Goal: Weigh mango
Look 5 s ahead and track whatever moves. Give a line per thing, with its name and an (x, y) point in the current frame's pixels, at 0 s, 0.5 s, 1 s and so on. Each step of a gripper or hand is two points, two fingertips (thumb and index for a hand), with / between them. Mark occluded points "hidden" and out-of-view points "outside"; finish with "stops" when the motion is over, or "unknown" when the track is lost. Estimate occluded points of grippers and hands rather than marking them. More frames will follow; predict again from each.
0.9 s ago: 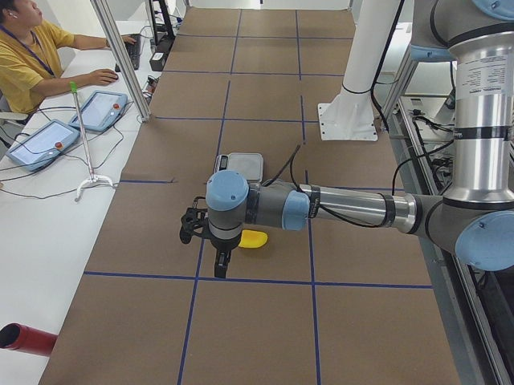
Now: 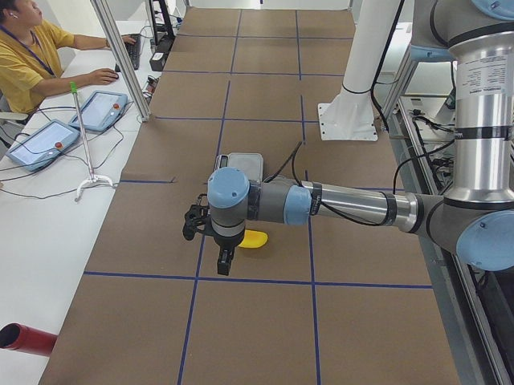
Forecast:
yellow mango: (250, 239) (250, 239) (250, 239) (250, 239) (250, 239) (248, 225) (242, 193) (239, 164) (244, 157) stops
robot gripper: (223, 274)/(226, 249) (229, 260)/(232, 238) (234, 247)/(237, 228) (239, 246)/(242, 228) (245, 249)/(246, 232) (247, 237)/(247, 221) (243, 203)/(241, 189) (240, 173)/(238, 161) (246, 164)/(243, 153) (243, 165)/(241, 154) (241, 167)/(239, 155)
human hand on the left: (112, 71)/(118, 76) (112, 71)/(118, 76) (112, 71)/(118, 76) (112, 71)/(118, 76) (112, 71)/(118, 76) (111, 71)/(117, 76) (110, 70)/(116, 75) (108, 69)/(114, 74) (105, 67)/(112, 71) (101, 62)/(107, 65) (97, 57)/(103, 59)
human hand on the right: (128, 42)/(136, 41) (128, 42)/(136, 41) (128, 42)/(136, 41) (128, 42)/(136, 41) (128, 42)/(136, 41) (127, 40)/(134, 39) (123, 35)/(129, 34) (117, 32)/(122, 30) (101, 35)/(107, 34) (99, 44)/(105, 45) (96, 52)/(103, 55)

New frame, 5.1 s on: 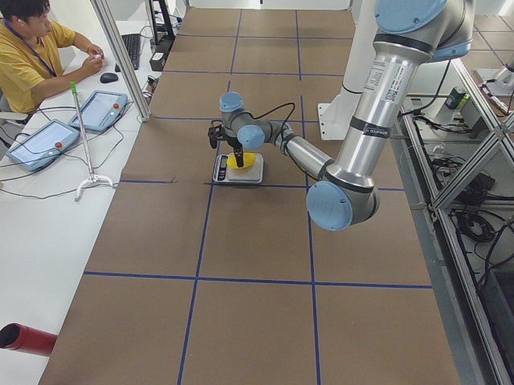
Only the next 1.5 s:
robot gripper: (240, 167)/(239, 155) (224, 185)/(226, 169) (218, 224)/(221, 204) (218, 255)/(222, 233)

